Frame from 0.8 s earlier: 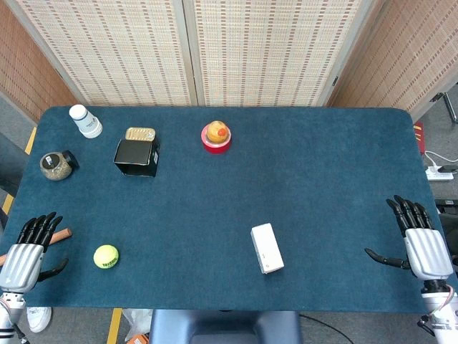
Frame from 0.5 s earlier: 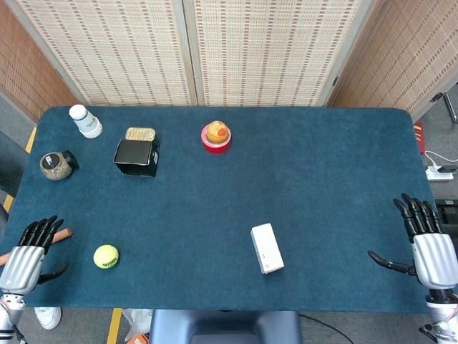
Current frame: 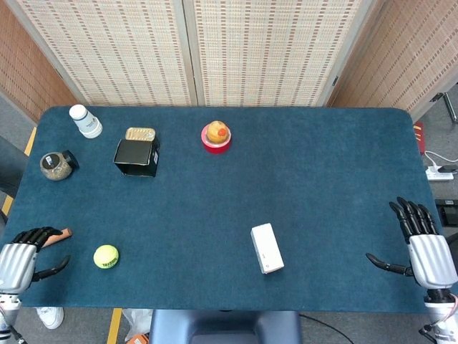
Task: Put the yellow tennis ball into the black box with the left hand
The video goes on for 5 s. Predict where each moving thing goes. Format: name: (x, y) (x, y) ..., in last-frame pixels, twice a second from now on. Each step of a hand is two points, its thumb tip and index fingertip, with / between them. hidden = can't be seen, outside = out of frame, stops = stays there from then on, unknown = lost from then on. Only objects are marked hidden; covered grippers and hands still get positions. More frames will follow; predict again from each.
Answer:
yellow tennis ball: (106, 257) (106, 257) (106, 257) (106, 257) (107, 249) (111, 232) (113, 218) (120, 199) (121, 191) (129, 181) hidden
left robot hand: (69, 257)/(62, 233) (60, 281)/(57, 277) (103, 307)/(101, 302) (114, 292)/(112, 288) (121, 277)/(118, 273) (123, 258)/(120, 254) (129, 239)/(126, 236) (130, 218)/(127, 214) (125, 205)/(121, 201) (142, 209)/(136, 197) (138, 191)/(129, 171)
right robot hand: (366, 254)/(390, 203) (363, 254)/(385, 203) (361, 256)/(381, 204) (362, 255)/(382, 203) (362, 253)/(382, 203) (360, 254)/(379, 204) (358, 253)/(377, 204) (357, 251)/(376, 202) (355, 249)/(374, 201) (351, 250)/(368, 203) (351, 249)/(369, 201)

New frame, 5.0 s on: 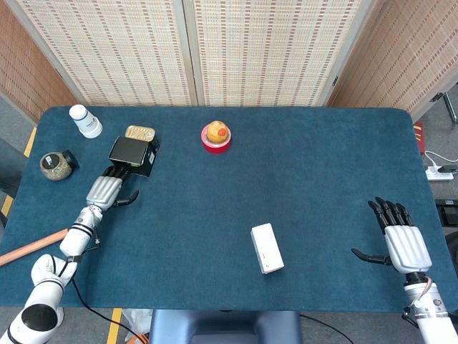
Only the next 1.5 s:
left robot hand: (138, 191)/(129, 171) (134, 198)/(129, 179) (121, 207)/(119, 189) (84, 223)/(79, 201)

